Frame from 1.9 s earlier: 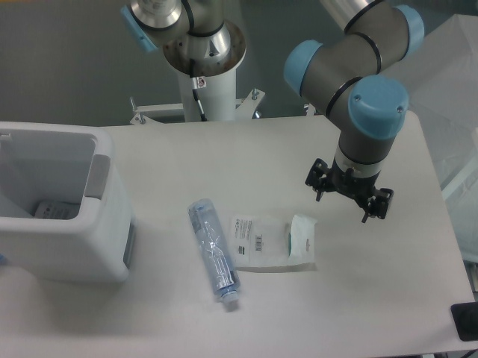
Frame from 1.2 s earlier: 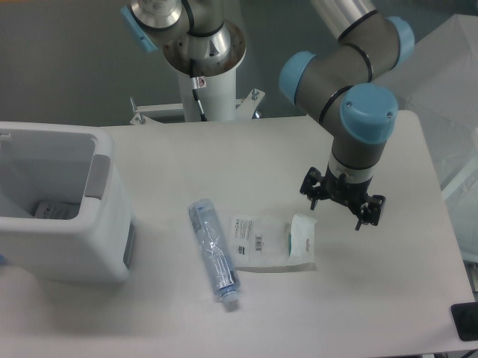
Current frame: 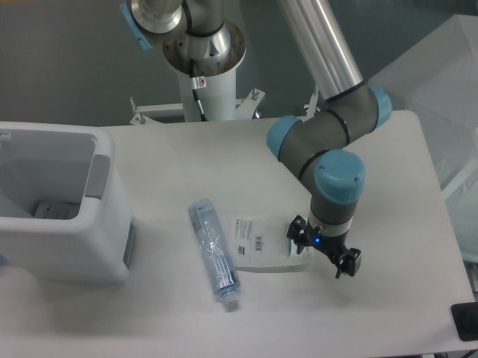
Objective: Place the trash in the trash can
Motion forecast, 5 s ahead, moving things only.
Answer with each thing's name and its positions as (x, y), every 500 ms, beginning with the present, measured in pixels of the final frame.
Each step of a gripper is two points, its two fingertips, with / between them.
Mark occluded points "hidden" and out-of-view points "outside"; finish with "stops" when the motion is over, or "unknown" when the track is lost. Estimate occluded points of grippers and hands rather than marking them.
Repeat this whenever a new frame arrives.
white plastic wrapper: (274, 242) (274, 242) (273, 248) (271, 252) (273, 256) (272, 254) (243, 244) (167, 213) (79, 176) (60, 175) (67, 180)
gripper: (341, 274)/(306, 252) (326, 275)/(295, 251) (310, 269)/(292, 253) (298, 258)/(298, 258) (304, 247)/(304, 247) (300, 241)/(300, 241) (272, 216)/(272, 216) (197, 194)/(197, 194) (125, 151)/(125, 151) (84, 145)/(84, 145) (84, 160)/(58, 127)

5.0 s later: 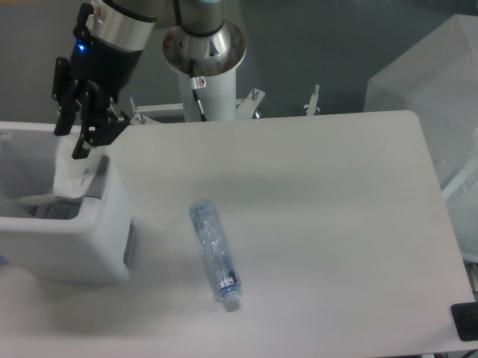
white plastic wrapper: (67, 180) (61, 210) stops
clear plastic bottle: (214, 250) (214, 250) (214, 250) (214, 250) (214, 250) (214, 250) (214, 250) (214, 250) hidden hidden (214, 265)
gripper: (84, 160)/(58, 127) (108, 167)/(73, 129) (232, 216)/(185, 188) (277, 259)/(229, 247) (282, 278)/(236, 277) (279, 295)/(235, 300) (265, 299)/(223, 305) (250, 291)/(210, 296) (239, 292)/(218, 294) (236, 293)/(221, 295) (236, 305)/(220, 306)

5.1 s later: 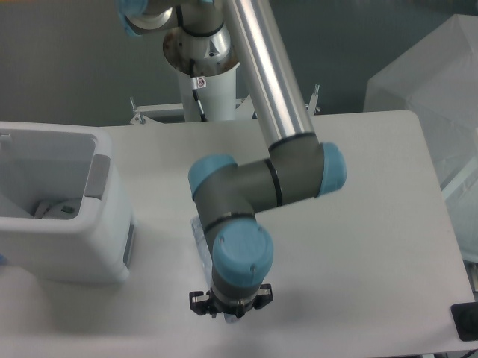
clear plastic bottle: (214, 265) (195, 279) (156, 263) (101, 224) (46, 192) (28, 185) (40, 188) (73, 178) (74, 172) stops
gripper: (236, 309)/(220, 310) (225, 330)/(205, 331) (168, 301)/(142, 295) (110, 248)/(81, 236) (20, 197)/outside (6, 194)/outside (21, 210)/outside (40, 195)/outside (183, 215)/(124, 184) (325, 218)/(271, 204) (349, 223)/(301, 212)

